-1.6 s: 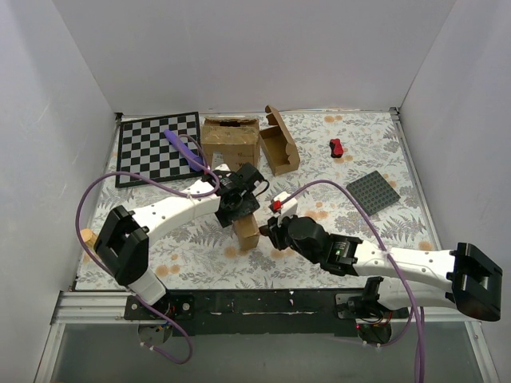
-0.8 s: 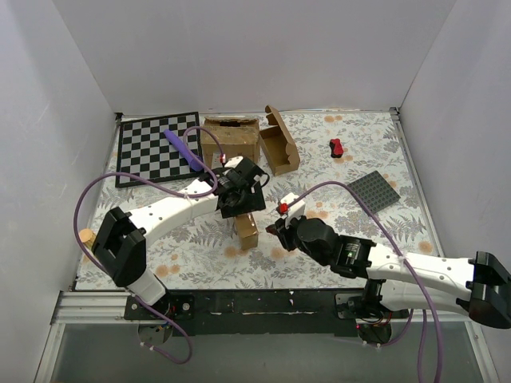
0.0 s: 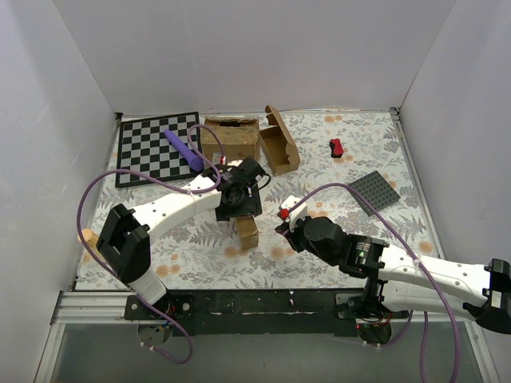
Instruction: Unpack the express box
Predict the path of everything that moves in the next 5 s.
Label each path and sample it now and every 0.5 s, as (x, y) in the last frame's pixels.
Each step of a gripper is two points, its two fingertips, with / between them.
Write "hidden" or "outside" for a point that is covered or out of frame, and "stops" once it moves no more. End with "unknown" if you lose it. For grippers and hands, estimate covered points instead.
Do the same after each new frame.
red and black box cutter: (288, 232) (286, 238) (279, 242) (262, 242) (253, 241) (250, 239) (250, 240) (249, 240) (249, 240) (253, 241) (256, 241)
robot's left gripper: (229, 219)/(253, 215) (230, 219)/(254, 215) (230, 219)/(244, 219) stops
robot's right gripper: (281, 229)/(285, 225) (280, 234)/(284, 229) (271, 242)/(273, 235) (248, 249)/(249, 243) (238, 244)/(239, 238) (238, 245)/(238, 239) (237, 247)/(238, 240) (237, 247)/(238, 240) (238, 246)/(238, 239) (240, 246)/(241, 240) (244, 246)/(244, 240)

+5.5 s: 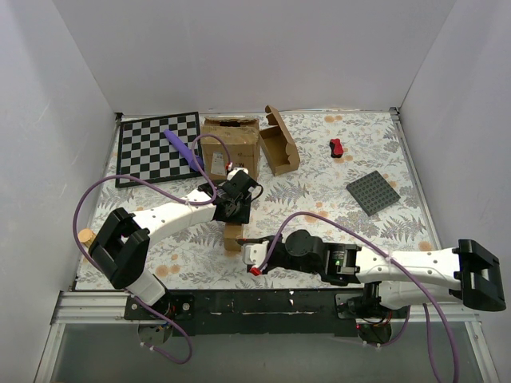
red and black box cutter: (258, 242) (259, 242) (261, 242) (272, 236) (283, 230) (283, 225) (279, 218) (275, 204) (270, 198) (263, 217) (262, 214)
robot's left gripper: (228, 218)/(242, 219) (228, 218)/(242, 219) (228, 218)/(242, 219) (228, 218)/(241, 219) (227, 218)/(242, 219) (222, 203)/(251, 205) (218, 193)/(245, 190) (224, 186)/(248, 186) (230, 180)/(251, 187) (255, 209)/(260, 220) (257, 220)/(258, 224)
robot's right gripper: (246, 247)/(247, 240) (249, 247)/(249, 240) (251, 247)/(251, 240) (269, 249)/(270, 242) (270, 232)/(273, 226) (274, 227)/(276, 221) (273, 223)/(277, 218) (270, 194)/(275, 190) (268, 200)/(271, 196) (264, 211)/(265, 208) (260, 210)/(260, 207)

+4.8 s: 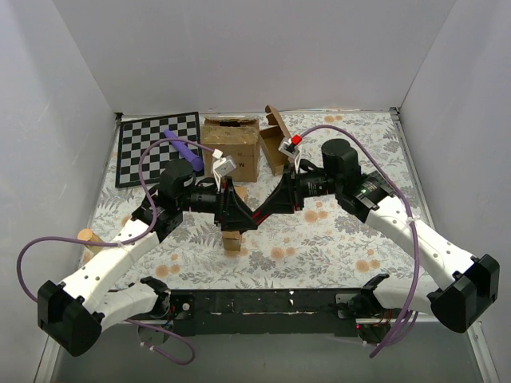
red and black box cutter: (263, 214) (259, 215) (247, 215) (225, 213) (203, 211) (195, 214) stops
robot's left gripper: (256, 218)/(258, 226) (259, 222)/(260, 225) (235, 202)/(238, 202) (187, 193)/(190, 189) (194, 213)/(197, 209) (193, 228)/(199, 219) (198, 199)/(204, 190) (224, 201)/(244, 193) (213, 205)/(237, 199) (222, 212)/(246, 210) (223, 211)/(237, 209)
robot's right gripper: (261, 209)/(261, 206) (260, 212)/(261, 207) (269, 200)/(281, 189) (278, 206)/(294, 195) (277, 211)/(293, 201) (276, 210)/(292, 201) (272, 209)/(281, 207) (267, 210)/(278, 209) (269, 217)/(280, 217) stops

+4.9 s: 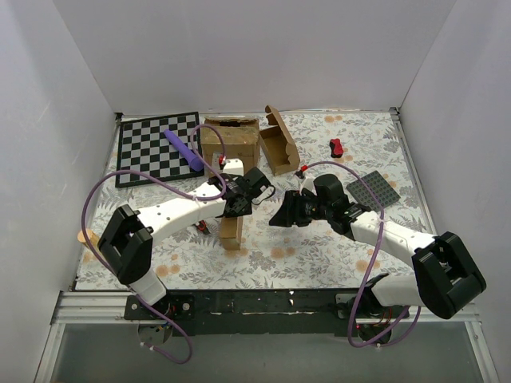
robot's left gripper: (222, 211)/(238, 209) (221, 209)/(238, 207) (226, 208)/(233, 208) (228, 204)/(243, 203) (212, 208)/(231, 205) (203, 218)/(219, 213) (211, 215)/(226, 211) (211, 216)/(226, 211) (212, 218)/(226, 213) stops
robot's right gripper: (270, 221)/(280, 220) (268, 221)/(277, 220) (264, 218)/(274, 218) (262, 219)/(271, 219) (259, 222)/(268, 223) (247, 216)/(255, 218) (241, 219)/(250, 222) (241, 220)/(250, 223) (243, 221)/(252, 226) (246, 222)/(255, 227) (244, 217)/(253, 222)

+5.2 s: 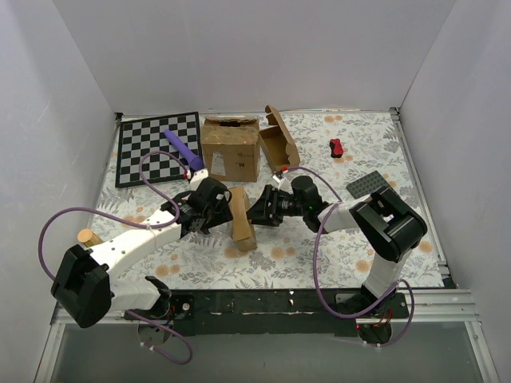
small narrow cardboard box: (242, 219) (242, 219) (241, 219) (239, 222) (237, 223) (236, 224) (236, 224) (235, 225) (235, 227) (235, 228) (244, 227)
white tube with red cap: hidden hidden hidden hidden hidden hidden hidden hidden (230, 227) (232, 230) (244, 231)
robot's left gripper: (215, 220)/(229, 215) (216, 208)/(236, 201) (225, 207)/(248, 203) (220, 208)/(242, 205) (222, 206)/(240, 205) (229, 205)/(235, 204) (229, 204)/(231, 204) (222, 205)/(224, 204) (209, 216)/(211, 215) (209, 217)/(210, 217) (222, 205)/(223, 205)
robot's right gripper: (243, 216)/(251, 221) (243, 216)/(250, 220) (243, 216)/(251, 220) (244, 216)/(251, 219) (244, 216)/(251, 219) (243, 216)/(251, 219) (243, 216)/(251, 219) (244, 215)/(251, 218) (243, 215)/(251, 218) (243, 215)/(255, 216) (246, 208)/(260, 204)

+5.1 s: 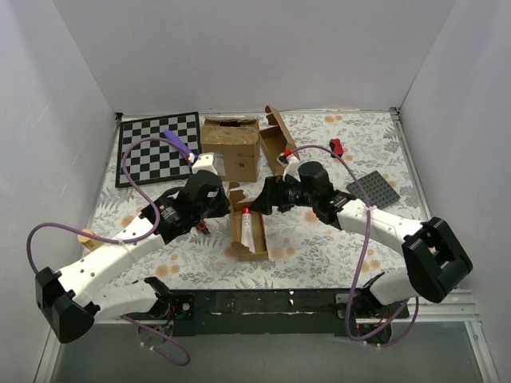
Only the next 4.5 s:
white tube with red cap: (248, 231) (251, 237) (252, 238) (253, 238) (253, 239) (257, 234) (285, 198) (312, 207) stops
robot's left gripper: (227, 202)/(229, 202) (214, 220)/(216, 220) (212, 217)/(214, 217) (210, 216)/(212, 216) (209, 219)/(210, 219) (209, 219)/(210, 219) (211, 219)/(212, 218) (210, 217)/(215, 216) (201, 214)/(220, 208) (200, 194)/(226, 182)
robot's right gripper: (250, 207)/(265, 202) (252, 220)/(267, 212) (247, 228)/(263, 219) (245, 231)/(259, 223) (245, 230)/(253, 226) (250, 224)/(255, 222) (279, 188)/(284, 186) (311, 195)/(318, 195) (305, 185)/(328, 184) (321, 195)/(347, 190)

